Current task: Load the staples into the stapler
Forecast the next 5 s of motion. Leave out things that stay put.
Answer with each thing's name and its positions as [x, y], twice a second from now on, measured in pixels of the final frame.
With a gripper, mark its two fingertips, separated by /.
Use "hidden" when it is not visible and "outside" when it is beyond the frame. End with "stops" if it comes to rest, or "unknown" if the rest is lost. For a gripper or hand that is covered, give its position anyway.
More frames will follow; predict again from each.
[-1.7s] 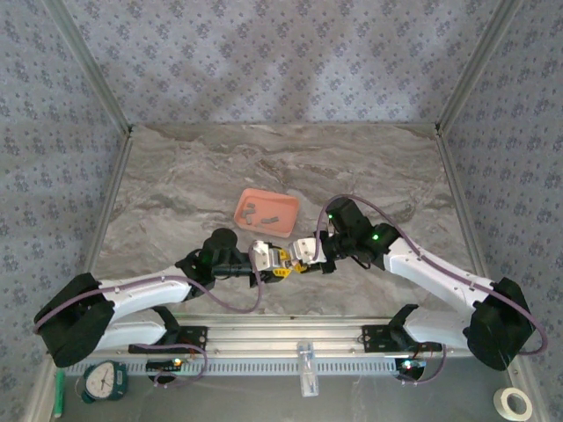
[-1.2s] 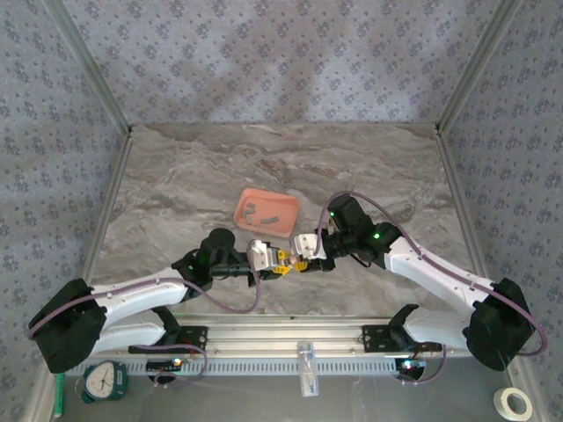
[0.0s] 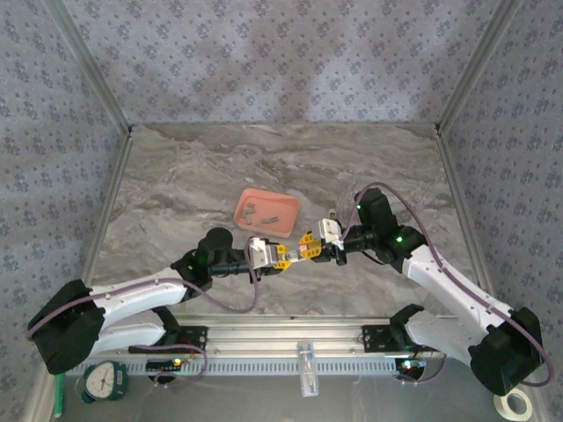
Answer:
pink stapler: [295, 254] [298, 252] [301, 250] [301, 249] [301, 248] [302, 246] [303, 244] [302, 233] [317, 201] hidden hidden
robot's left gripper: [288, 254]/[289, 260] [291, 253]/[292, 263] [290, 248]/[294, 270] [288, 239]/[293, 266] [298, 241]/[300, 261] [303, 245]/[305, 258] [303, 248]/[304, 255] [299, 242]/[301, 248] [305, 210]/[310, 213] [344, 206]/[351, 207] [355, 221]/[361, 221]
robot's right gripper: [301, 253]/[301, 246] [301, 252]/[300, 245] [300, 250]/[299, 243] [301, 250]/[300, 244] [301, 250]/[300, 244] [301, 250]/[300, 244] [305, 248]/[304, 242] [309, 245]/[311, 227] [339, 209]/[358, 205] [395, 215]/[412, 229] [399, 223]/[414, 239]

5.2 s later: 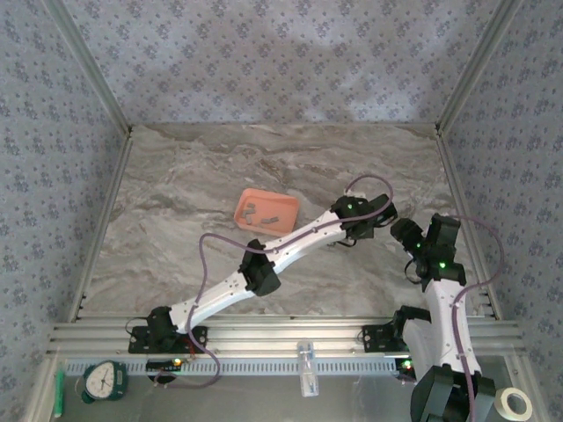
salmon plastic tray: [266, 212] [266, 212] [266, 212] [266, 212] [266, 212] [266, 212] [266, 212] [266, 212] [266, 212] [265, 215] [267, 226]
gray staple strip: [269, 220] [269, 220] [269, 220] [269, 220] [269, 220] hidden hidden [269, 220] [269, 220] [269, 222] [270, 233]
robot's left gripper: [349, 228]/[355, 227] [346, 232]/[352, 232] [344, 231]/[359, 232] [345, 212]/[366, 217] [330, 208]/[350, 217] [312, 187]/[334, 195] [248, 183]/[271, 192] [208, 202]/[233, 202] [224, 206]/[246, 202] [239, 207]/[253, 204] [240, 224]/[252, 221]
robot's right gripper: [398, 226]/[413, 242] [398, 224]/[413, 239] [397, 223]/[411, 238] [386, 216]/[402, 228] [371, 214]/[390, 224] [349, 213]/[368, 220] [318, 209]/[337, 213] [286, 205]/[306, 207] [281, 212]/[302, 214] [279, 212]/[295, 213] [283, 225]/[298, 226]

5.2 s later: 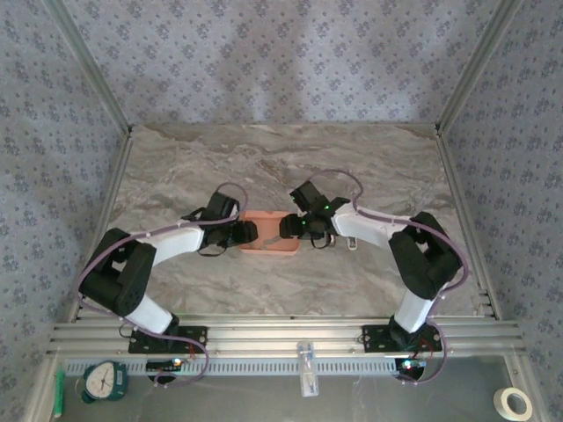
robot's left gripper: [239, 238]/[254, 234] [216, 230]/[236, 224] [205, 235]/[223, 228] [197, 237]/[214, 228] [199, 236]/[216, 227] [199, 236]/[216, 228] [199, 236]/[216, 227] [199, 235]/[216, 226] [201, 229]/[218, 222] [198, 226]/[214, 218] [190, 231]/[207, 223]
robot's right gripper: [285, 232]/[301, 232] [290, 228]/[308, 224] [272, 230]/[285, 219] [271, 237]/[287, 230] [272, 235]/[286, 231] [271, 239]/[283, 236] [272, 238]/[281, 235] [271, 226]/[281, 224] [264, 221]/[276, 213] [268, 233]/[269, 221] [265, 239]/[264, 230]

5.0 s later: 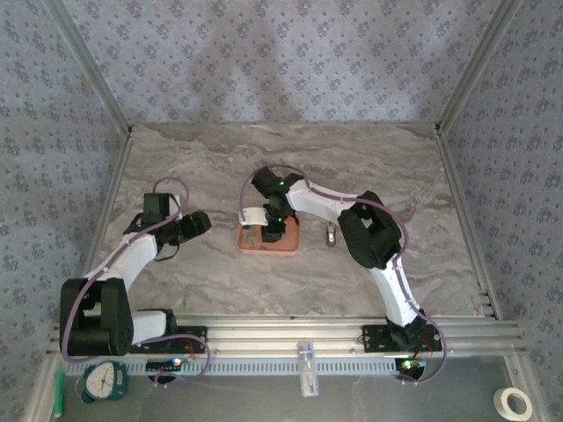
robot's left gripper: [190, 232]/[207, 223] [190, 232]/[207, 223] [190, 233]/[207, 224] [191, 228]/[207, 220] [194, 227]/[210, 219] [208, 232]/[224, 227] [216, 236]/[234, 235] stops
robot's right gripper: [265, 239]/[264, 230] [265, 238]/[264, 230] [264, 234]/[264, 231] [261, 221]/[261, 218] [271, 217]/[273, 215] [296, 237]/[298, 235] [324, 269]/[327, 268] [328, 275]/[331, 274] [326, 274]/[336, 272] [327, 282]/[337, 281] [329, 281]/[336, 280]

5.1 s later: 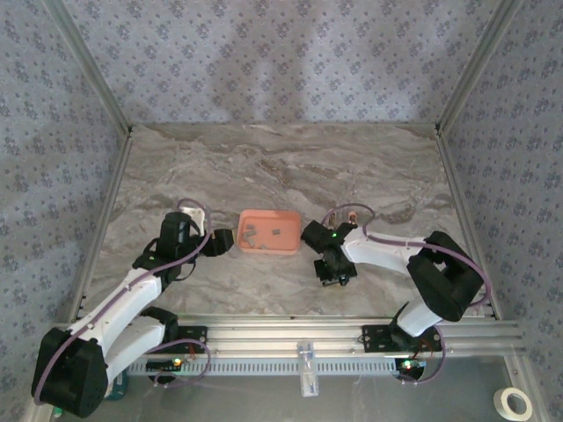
robot's left gripper: [214, 235]/[231, 234] [246, 228]/[260, 241] [277, 235]/[282, 257] [288, 237]/[292, 257] [297, 237]/[299, 254] [299, 238]/[301, 252] [299, 240]/[301, 250] [298, 240]/[300, 250] [302, 256]/[303, 265] [309, 265]/[309, 274] [311, 268]/[310, 277]
robot's right gripper: [329, 281]/[336, 280] [308, 261]/[312, 259] [299, 254]/[301, 252] [297, 249]/[298, 247] [297, 247]/[299, 245] [297, 246]/[298, 245] [298, 246]/[299, 244] [324, 227]/[332, 225] [354, 218]/[364, 222] [361, 220]/[372, 224] [362, 220]/[373, 224]

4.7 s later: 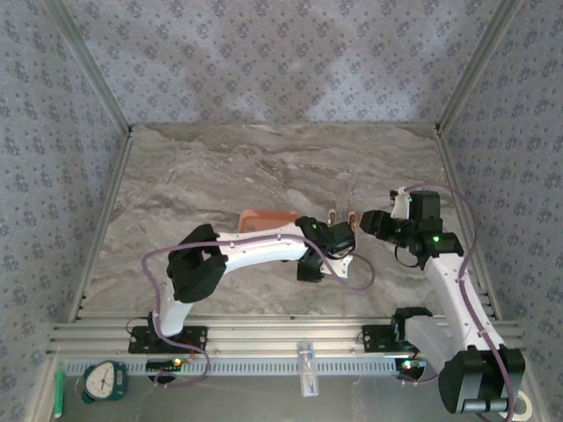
robot's left gripper: [311, 267]/[310, 276] [311, 269]/[310, 278] [313, 270]/[312, 281] [319, 263]/[316, 283] [317, 251]/[317, 276] [283, 244]/[294, 266] [243, 225]/[263, 240] stops
robot's right gripper: [361, 220]/[372, 224] [363, 221]/[374, 225] [364, 221]/[375, 225] [364, 225]/[375, 229] [359, 230]/[371, 233] [335, 252]/[346, 254] [319, 269]/[329, 271] [307, 269]/[317, 270] [310, 271]/[319, 272] stops

